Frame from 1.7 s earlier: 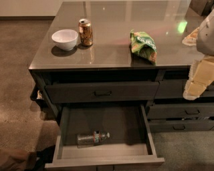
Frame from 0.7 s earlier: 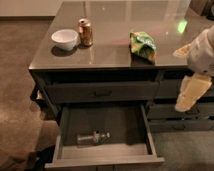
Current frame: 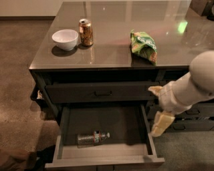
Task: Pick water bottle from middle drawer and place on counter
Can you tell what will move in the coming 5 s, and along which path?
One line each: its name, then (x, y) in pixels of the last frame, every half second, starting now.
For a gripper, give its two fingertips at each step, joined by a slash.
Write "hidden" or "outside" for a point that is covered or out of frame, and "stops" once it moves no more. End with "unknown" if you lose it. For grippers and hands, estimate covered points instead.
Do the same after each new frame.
robot gripper with yellow fingers: (153, 135)/(149, 89) (135, 143)/(137, 105) (129, 145)/(133, 109) (125, 143)/(130, 109) (115, 143)/(118, 110) (103, 145)/(106, 114) (96, 148)/(99, 119) (88, 150)/(92, 124) (85, 147)/(88, 128) (84, 143)/(86, 131) (86, 142)/(87, 131)

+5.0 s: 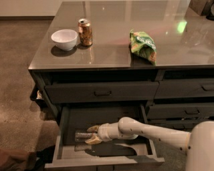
clear plastic water bottle: (92, 135) (97, 131) (102, 125) (107, 116) (110, 102) (112, 86) (109, 77) (105, 74) (104, 72) (101, 63) (98, 54)
robot gripper with yellow fingers: (86, 142)/(87, 131) (91, 138)/(92, 126) (97, 132)/(97, 118) (102, 124)/(101, 109) (105, 111)/(104, 95) (107, 94)/(106, 78) (101, 84)/(104, 68) (96, 78)/(102, 64) (96, 77)/(102, 63) (93, 68)/(99, 54) (90, 59)/(95, 46)

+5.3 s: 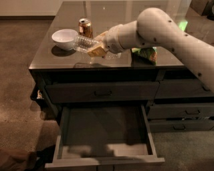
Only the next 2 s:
clear plastic water bottle: (96, 48) (96, 48) (100, 49) (101, 48) (101, 47)
robot gripper with yellow fingers: (88, 52)/(93, 40) (89, 51)/(95, 40) (93, 52)/(98, 43) (93, 52)/(99, 42) (93, 52)/(99, 41)

